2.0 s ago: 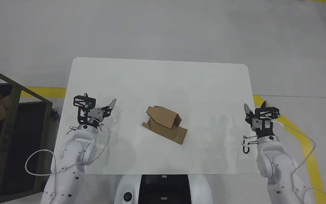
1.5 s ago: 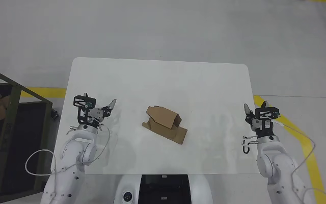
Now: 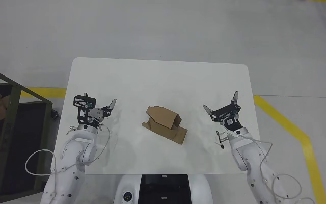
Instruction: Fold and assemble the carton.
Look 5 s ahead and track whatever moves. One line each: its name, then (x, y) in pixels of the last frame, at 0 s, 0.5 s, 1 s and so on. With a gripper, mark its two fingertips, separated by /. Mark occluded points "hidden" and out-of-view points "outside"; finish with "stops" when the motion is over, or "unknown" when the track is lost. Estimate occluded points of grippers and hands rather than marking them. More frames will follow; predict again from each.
robot's right gripper: (201, 106)/(232, 91) (201, 106)/(232, 91) (176, 133)/(193, 105) (174, 136)/(185, 109) (174, 136)/(185, 108) (177, 136)/(182, 110) (178, 136)/(181, 111) (178, 131)/(178, 109) (176, 129)/(175, 108) (174, 126)/(173, 105) (170, 123)/(169, 106)

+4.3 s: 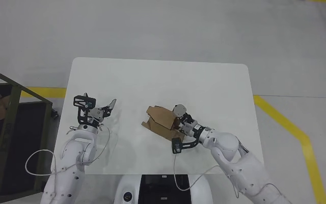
brown cardboard carton: (165, 123) (164, 123) (162, 124) (161, 124) (162, 126) (171, 130) (177, 133) (171, 134) (171, 134) (171, 135) (170, 137)
robot's left gripper: (86, 94)/(117, 101) (86, 94)/(117, 101) (86, 94)/(117, 101) (86, 94)/(117, 101) (86, 94)/(117, 101) (87, 94)/(118, 101) (103, 94)/(130, 106) (107, 95)/(133, 108) (133, 100)/(151, 117) (132, 100)/(149, 119) (138, 102)/(153, 125)
robot's right gripper: (174, 128)/(174, 107) (172, 125)/(171, 104) (167, 119)/(166, 114) (166, 126)/(163, 112) (161, 119)/(161, 119) (172, 117)/(172, 116) (173, 123)/(173, 123) (173, 123)/(173, 123) (167, 129)/(167, 129) (171, 123)/(171, 123) (169, 124)/(169, 124)

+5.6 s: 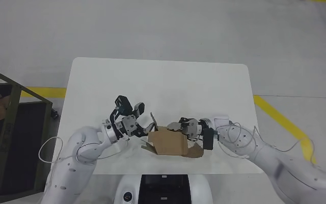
brown cardboard carton: (170, 142) (172, 136) (168, 133) stops
robot's left gripper: (144, 105)/(159, 130) (128, 102)/(144, 125) (130, 112)/(143, 137) (124, 108)/(134, 133) (136, 109)/(145, 132) (142, 108)/(153, 129) (135, 104)/(145, 126) (140, 110)/(151, 133) (147, 110)/(158, 134) (132, 103)/(145, 123) (137, 104)/(152, 124)
robot's right gripper: (167, 131)/(167, 130) (171, 125)/(171, 125) (166, 126)/(166, 125) stops

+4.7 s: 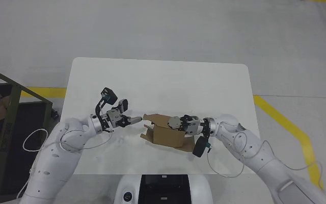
robot's left gripper: (127, 102)/(142, 120) (140, 104)/(154, 124) (143, 105)/(157, 126) (129, 101)/(144, 119) (125, 107)/(138, 129) (134, 109)/(148, 131) (143, 107)/(156, 128) (148, 109)/(161, 132) (143, 106)/(155, 128) (145, 110)/(156, 131) (153, 121)/(155, 125)

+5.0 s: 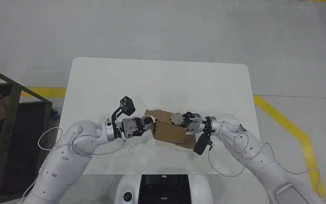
robot's left gripper: (153, 121)/(155, 125) (157, 125)/(157, 125) (161, 127)/(161, 127) (154, 123)/(154, 123) (147, 115)/(151, 123) (123, 96)/(139, 120) (125, 88)/(140, 101) (134, 86)/(147, 101) (137, 86)/(148, 98) (133, 88)/(140, 99) (152, 99)/(152, 99)
robot's right gripper: (169, 120)/(169, 120) (167, 121)/(167, 121) (167, 121)/(167, 121) (168, 121)/(168, 120) (170, 119)/(170, 118) (172, 113)/(172, 113) stops

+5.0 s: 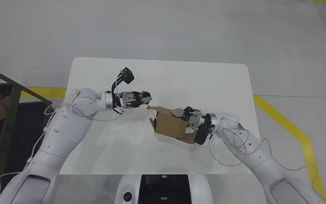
brown cardboard carton: (171, 124) (171, 124) (173, 123) (173, 122) (176, 121) (175, 121) (174, 121) (171, 113) (169, 105) stops
robot's left gripper: (152, 99)/(152, 99) (155, 105)/(155, 105) (155, 111)/(155, 112) (157, 112)/(157, 112) (161, 118)/(162, 118) (164, 118)/(164, 119) (157, 113)/(157, 113) (140, 102)/(140, 102) (113, 96)/(113, 97) (103, 90)/(116, 107) (101, 90)/(116, 109)
robot's right gripper: (170, 114)/(170, 114) (169, 114)/(169, 114) (170, 113)/(170, 112) (170, 112)/(170, 112) (171, 111)/(171, 110) (168, 112)/(168, 111) (170, 111)/(170, 110) (168, 106)/(168, 106) (165, 93)/(165, 92) stops

